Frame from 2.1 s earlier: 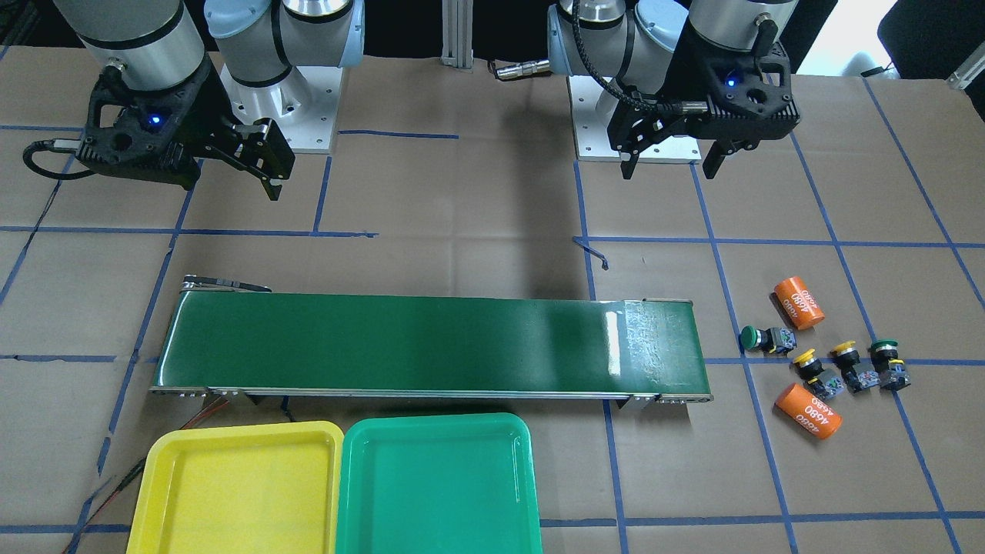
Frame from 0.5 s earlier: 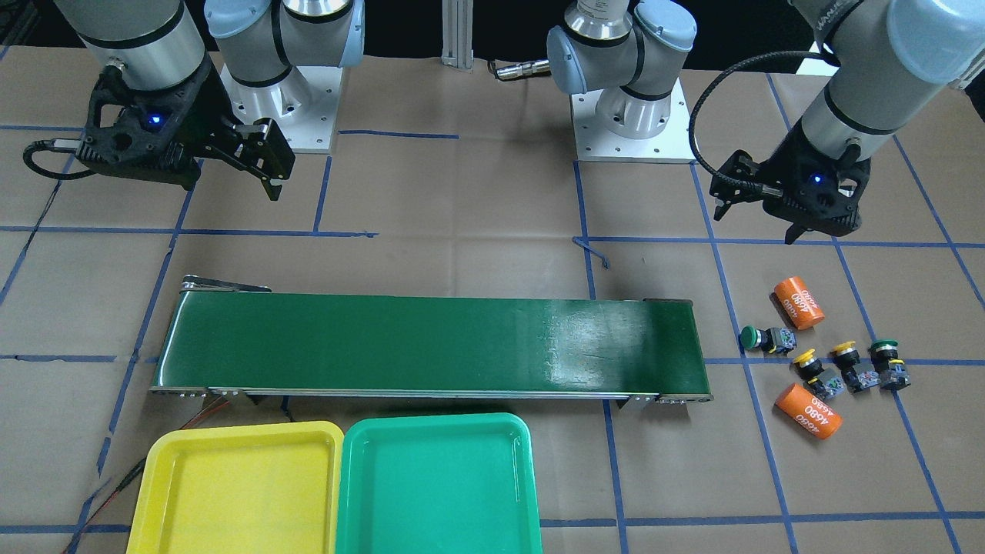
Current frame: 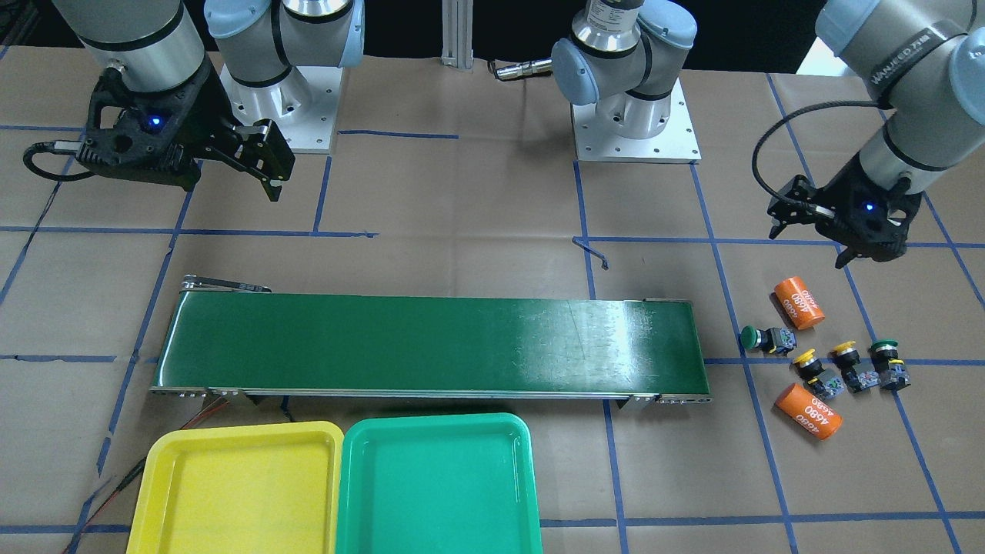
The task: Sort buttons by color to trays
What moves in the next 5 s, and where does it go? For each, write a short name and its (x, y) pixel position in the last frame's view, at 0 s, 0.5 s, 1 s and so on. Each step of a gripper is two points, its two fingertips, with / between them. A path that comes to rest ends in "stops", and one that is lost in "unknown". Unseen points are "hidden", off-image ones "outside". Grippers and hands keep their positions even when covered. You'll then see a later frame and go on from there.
orange cylinder marked 4680: (797, 302) (797, 302) (798, 302) (800, 303) (806, 303) (818, 303) (798, 307) (756, 312) (711, 317) (667, 323) (632, 328)
robot's left gripper: (828, 264)/(768, 237) (853, 279)/(797, 265) (843, 296)/(792, 289) (828, 314)/(782, 310) (821, 316)/(780, 311) (820, 313)/(794, 310) (808, 316)/(779, 307) (729, 326)/(704, 306) (657, 327)/(644, 301) (641, 344)/(633, 317) (640, 353)/(629, 314)

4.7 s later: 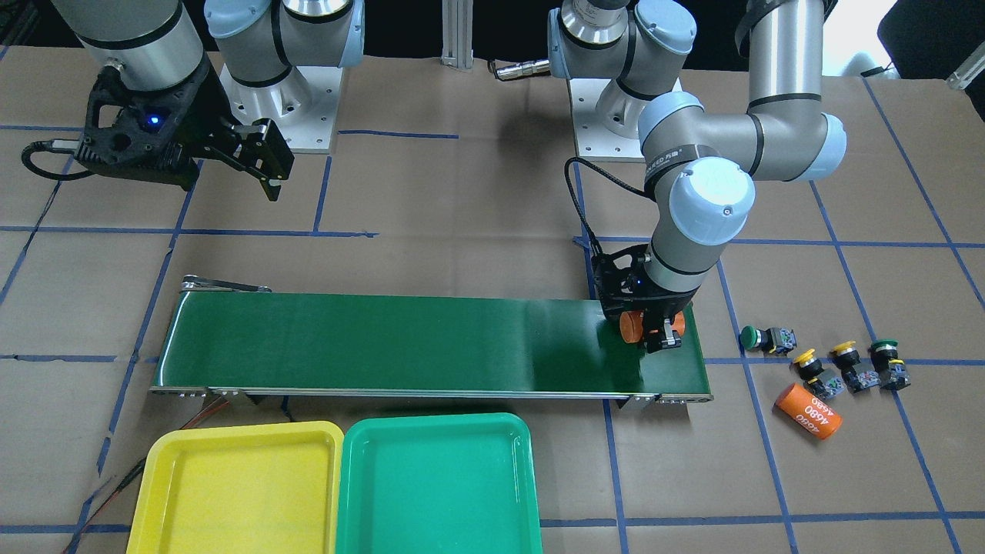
orange cylinder marked 4680: (651, 325) (621, 329) (590, 329) (559, 328) (528, 328) (496, 329) (463, 329) (430, 327) (399, 326) (367, 326) (335, 325)
green push button: (766, 339) (766, 339) (766, 339) (766, 339) (766, 339) (766, 339) (766, 339) (767, 338) (769, 336) (753, 321) (717, 322)
robot's left gripper: (638, 348)/(630, 320) (645, 355)/(629, 307) (691, 341)/(662, 291) (766, 331)/(735, 280) (797, 334)/(777, 283) (792, 350)/(782, 301) (777, 361)/(770, 314) (774, 358)/(769, 327) (776, 352)/(772, 331) (771, 332)/(765, 309) (704, 337)/(698, 313)

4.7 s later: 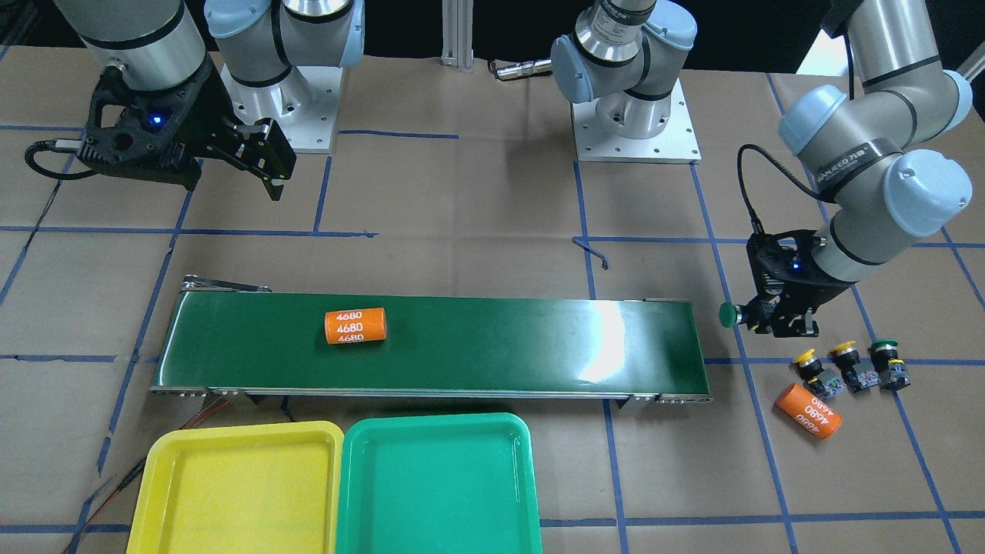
orange cylinder marked 4680: (355, 326) (324, 325) (292, 324) (258, 322) (219, 324) (176, 328) (133, 333) (113, 341) (101, 350) (92, 356) (92, 356)
green push button: (748, 315) (701, 326) (654, 336) (616, 338) (585, 336) (554, 335) (523, 334) (491, 334) (458, 334) (426, 334) (392, 332)
robot's left gripper: (754, 331)/(748, 308) (683, 339)/(676, 315) (661, 346)/(655, 322) (670, 362)/(659, 317) (737, 366)/(724, 311) (799, 365)/(797, 313) (837, 376)/(840, 331) (860, 395)/(862, 351) (859, 395)/(861, 352) (848, 389)/(850, 350) (846, 381)/(847, 358)
robot's right gripper: (276, 195)/(198, 185) (275, 194)/(197, 184) (273, 193)/(194, 183) (277, 192)/(199, 183) (281, 195)/(203, 188) (285, 200)/(207, 218) (277, 206)/(216, 253) (268, 206)/(232, 265) (272, 236)/(242, 294) (284, 264)/(256, 320) (314, 279)/(294, 334)

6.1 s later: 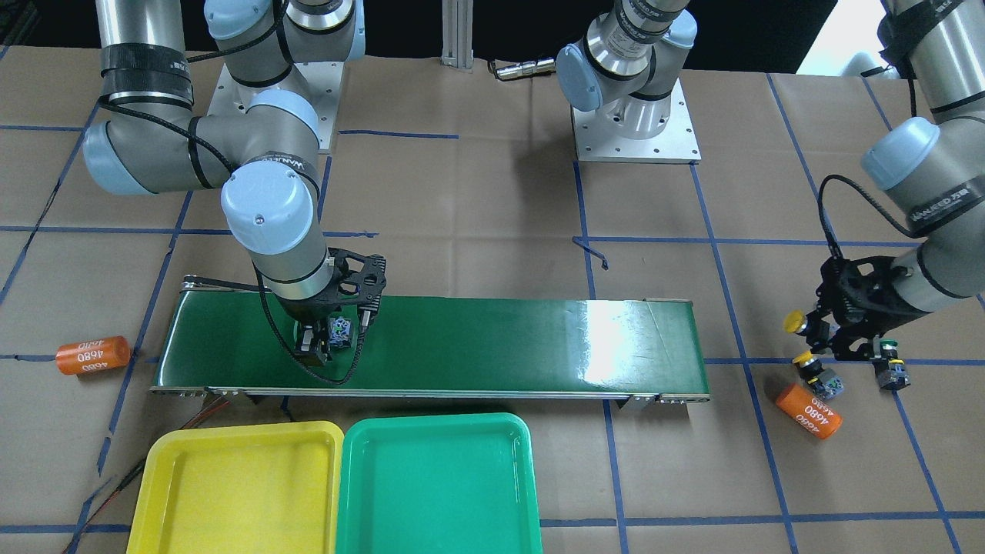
green push button: (326, 331) (280, 332) (234, 332) (268, 417) (319, 473) (379, 500) (392, 503) stops
yellow push button: (813, 328) (737, 331) (661, 334) (647, 334) (627, 334) (595, 334) (564, 333) (536, 332) (513, 332) (476, 332) (439, 331)
robot's left gripper: (812, 349)/(804, 322) (737, 356)/(725, 327) (667, 353)/(653, 325) (648, 349)/(634, 324) (676, 355)/(648, 310) (750, 357)/(719, 303) (807, 352)/(787, 297) (861, 355)/(829, 303) (919, 364)/(866, 325) (927, 376)/(872, 349) (909, 385)/(864, 365)
robot's right gripper: (335, 311)/(326, 356) (299, 331)/(294, 358) (250, 329)/(243, 354) (256, 397)/(247, 426) (356, 479)/(354, 511) (401, 488)/(401, 520) (390, 452)/(388, 522) (326, 354)/(316, 426) (301, 272)/(286, 336) (319, 280)/(306, 341) (375, 316)/(365, 374)

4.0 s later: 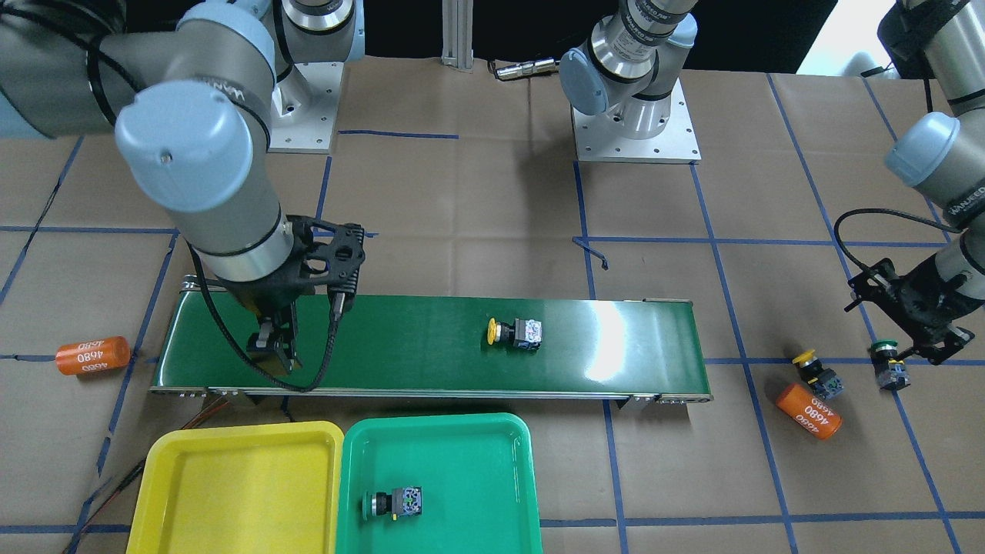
yellow push button: (514, 332) (477, 332) (440, 331) (404, 331) (369, 332) (332, 333) (292, 338) (254, 347) (247, 408) (266, 470) (271, 492)
green push button: (888, 365) (888, 365) (888, 365) (872, 362) (844, 357) (808, 351) (724, 342) (647, 334) (629, 337) (592, 336) (556, 336)
robot's left gripper: (917, 363)/(864, 324) (928, 375)/(872, 349) (909, 385)/(864, 365) (901, 381)/(882, 372) (891, 368)/(872, 354) (795, 366)/(783, 347) (686, 362)/(681, 341) (641, 347)/(639, 327) (664, 360)/(654, 311) (744, 371)/(732, 315) (792, 394)/(790, 342)
robot's right gripper: (301, 273)/(287, 338) (317, 278)/(304, 340) (374, 316)/(363, 373) (394, 314)/(385, 369) (376, 310)/(367, 363) (332, 322)/(325, 357) (310, 327)/(305, 346) (242, 340)/(234, 361) (227, 437)/(218, 462) (251, 485)/(245, 510) (245, 460)/(227, 524)

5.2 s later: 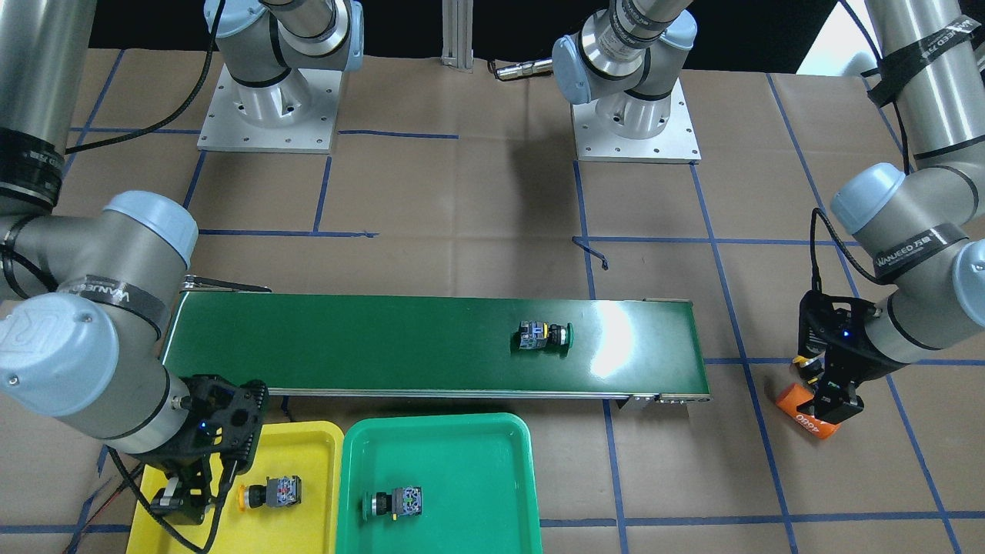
green push button: (543, 336) (513, 335) (483, 334) (452, 334) (419, 334) (386, 334) (356, 340) (329, 393) (303, 447) (286, 482) hidden
orange cylinder marked 4680: (808, 411) (809, 410) (810, 409) (807, 405) (791, 391) (762, 373) (671, 331) (641, 336) (611, 341) (580, 344) (547, 341)
robot's left gripper: (798, 408)/(799, 356) (800, 439)/(804, 390) (803, 436)/(807, 389) (803, 430)/(806, 389) (805, 424)/(805, 397) (766, 394)/(763, 363) (674, 349)/(669, 319) (632, 342)/(628, 313) (677, 362)/(668, 309) (745, 377)/(741, 322) (807, 400)/(806, 347)
robot's right gripper: (236, 429)/(215, 503) (258, 316)/(237, 384) (308, 284)/(291, 346) (387, 287)/(377, 345) (415, 301)/(409, 356) (394, 313)/(389, 364) (344, 328)/(336, 362) (318, 330)/(313, 350) (286, 373)/(278, 396) (311, 492)/(303, 520) (355, 543)/outside

